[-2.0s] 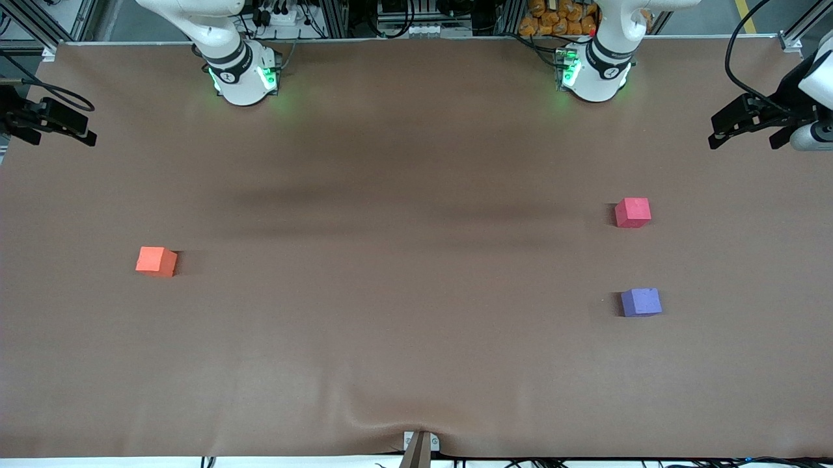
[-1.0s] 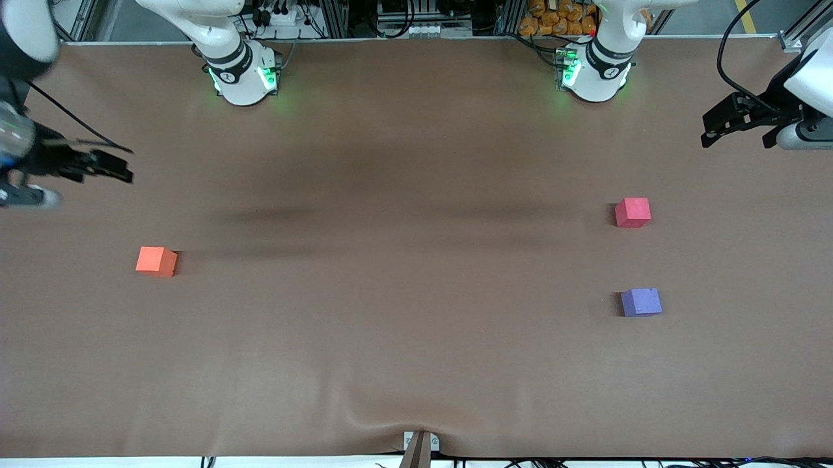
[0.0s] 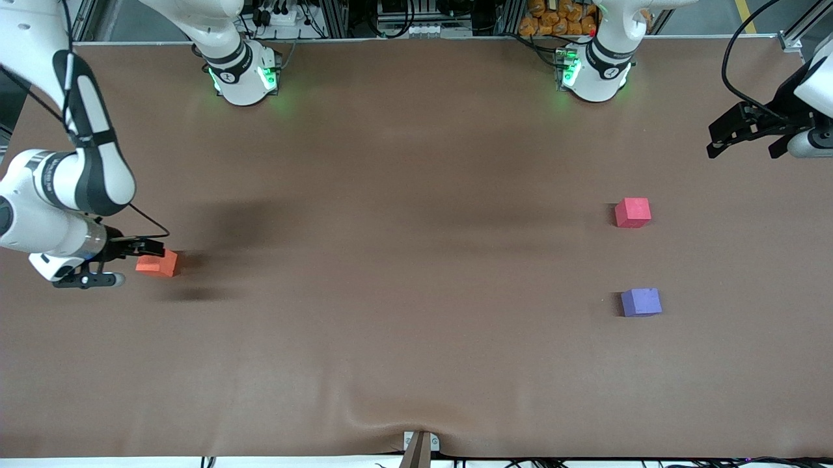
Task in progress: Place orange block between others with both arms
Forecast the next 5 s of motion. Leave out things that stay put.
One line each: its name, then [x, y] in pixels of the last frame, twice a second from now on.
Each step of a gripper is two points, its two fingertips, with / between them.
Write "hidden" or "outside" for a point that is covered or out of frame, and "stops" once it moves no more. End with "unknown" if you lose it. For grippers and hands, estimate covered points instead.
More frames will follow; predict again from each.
orange block: [156, 261] [156, 261] [157, 262] [171, 264] [236, 261] [322, 255] [375, 251] [389, 250] [400, 248] stops
robot's left gripper: [711, 154]/[768, 154] [713, 157]/[770, 156] [710, 163]/[766, 162] [707, 170]/[764, 170] [692, 172]/[747, 174] [684, 177]/[739, 179] [645, 160]/[700, 165] [608, 151]/[662, 161] [539, 168]/[586, 185] [463, 184]/[505, 197] [407, 196]/[446, 204]
robot's right gripper: [125, 254]/[162, 253] [130, 263]/[164, 261] [140, 263]/[171, 261] [155, 266]/[175, 264] [224, 264]/[243, 256] [312, 260]/[331, 254] [367, 251]/[387, 247] [387, 251]/[407, 249] [383, 254]/[416, 251] [352, 255]/[390, 256] [279, 272]/[319, 273]

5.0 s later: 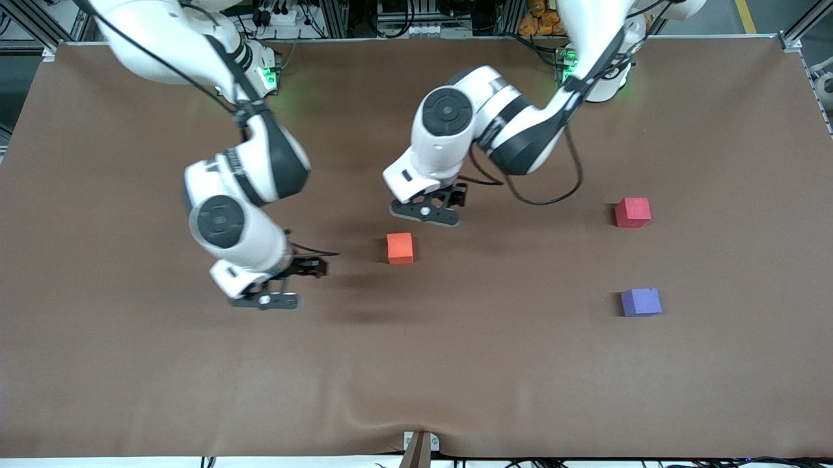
orange block: [401, 248] [401, 248] [401, 248] [421, 249] [486, 251] [551, 252] [616, 254] [645, 256] [637, 257] stops
robot's left gripper: [405, 196]/[444, 204] [383, 232]/[419, 231] [383, 245]/[417, 241] [390, 248]/[413, 245] [402, 267]/[423, 265] [542, 281]/[564, 279] [631, 261]/[653, 261] [635, 256]/[655, 256] [629, 258]/[648, 258] [625, 258]/[648, 258] [637, 266]/[674, 266]
robot's right gripper: [276, 272]/[316, 274] [199, 255]/[242, 253] [121, 225]/[168, 218] [62, 199]/[116, 186] [56, 180]/[111, 174] [54, 171]/[105, 168] [50, 167]/[102, 165] [50, 167]/[102, 165] [50, 167]/[102, 165] [51, 168]/[102, 165] [31, 165]/[85, 165]

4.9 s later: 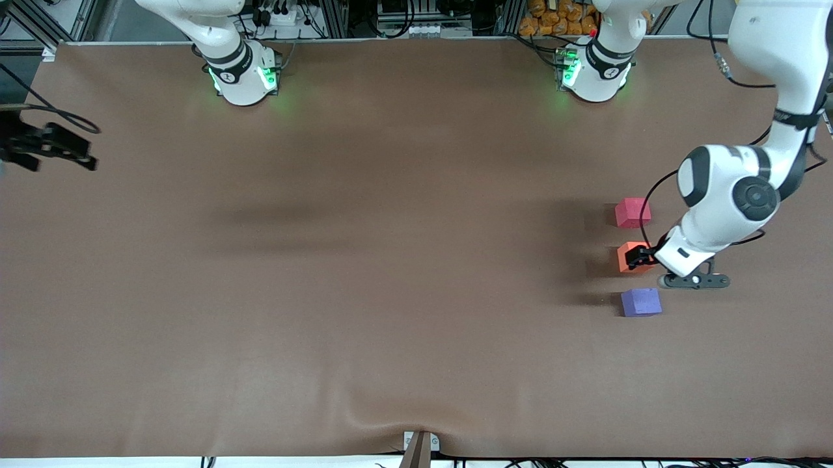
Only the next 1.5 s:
robot's left gripper: [633, 267]/[670, 267] [692, 242]/[741, 240] [706, 210]/[762, 209] [721, 175]/[778, 173]
robot's right gripper: [41, 167]/[93, 166] [22, 162]/[76, 163] [29, 164]/[83, 163] [37, 164]/[91, 162]

